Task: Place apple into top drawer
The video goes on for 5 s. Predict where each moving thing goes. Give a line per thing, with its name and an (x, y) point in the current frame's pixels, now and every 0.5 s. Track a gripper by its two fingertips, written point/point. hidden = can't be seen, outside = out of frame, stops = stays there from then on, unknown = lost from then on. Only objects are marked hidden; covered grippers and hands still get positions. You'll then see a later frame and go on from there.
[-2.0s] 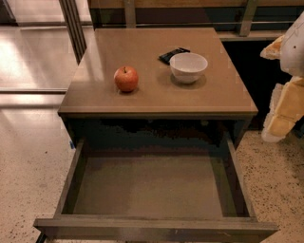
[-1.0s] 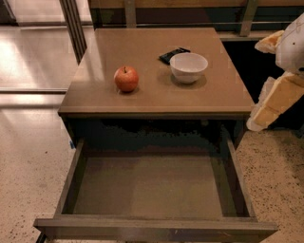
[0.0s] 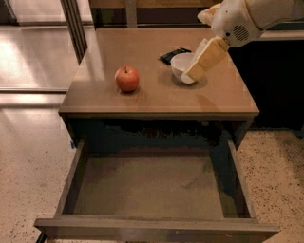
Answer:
white bowl: (189, 67) (189, 67) (189, 67) (189, 67) (189, 67) (189, 67) (189, 67) (189, 67) (189, 67) (192, 67) (199, 67)
robot gripper: (186, 80)/(199, 16) (187, 81)/(203, 16) (180, 83)/(201, 23) (167, 84)/(185, 32) (155, 82)/(170, 37) (146, 83)/(159, 44) (140, 84)/(150, 48) (143, 86)/(157, 51) (141, 88)/(158, 56) (137, 87)/(155, 56) (135, 86)/(151, 56)

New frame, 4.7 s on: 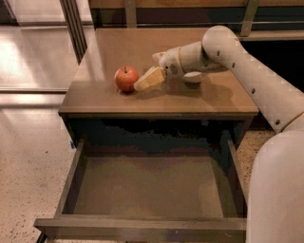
red apple: (126, 79) (126, 78) (125, 78) (124, 78) (124, 77) (124, 74) (124, 72) (125, 71) (128, 70) (131, 68) (129, 75)
white bowl: (194, 67) (202, 67) (205, 67) stops
robot gripper: (136, 87)/(154, 56) (134, 85)/(150, 55) (130, 84)/(144, 56) (126, 83)/(139, 57) (123, 84)/(135, 60) (120, 83)/(130, 62) (120, 80)/(128, 63) (121, 80)/(129, 62) (123, 80)/(133, 61) (126, 80)/(137, 59) (120, 88)/(135, 66)

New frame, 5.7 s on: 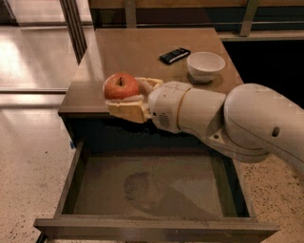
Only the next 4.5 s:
red apple: (122, 90) (128, 101) (133, 112) (155, 131) (172, 151) (175, 159) (175, 165) (176, 165) (176, 165) (176, 171)
robot gripper: (108, 103)/(131, 82) (113, 114)/(137, 92) (119, 124)/(143, 103) (141, 142)/(164, 124) (159, 159)/(181, 145) (163, 165)/(183, 154) (164, 170)/(183, 161) (164, 171)/(184, 162) (164, 171)/(184, 162) (159, 177)/(197, 161)

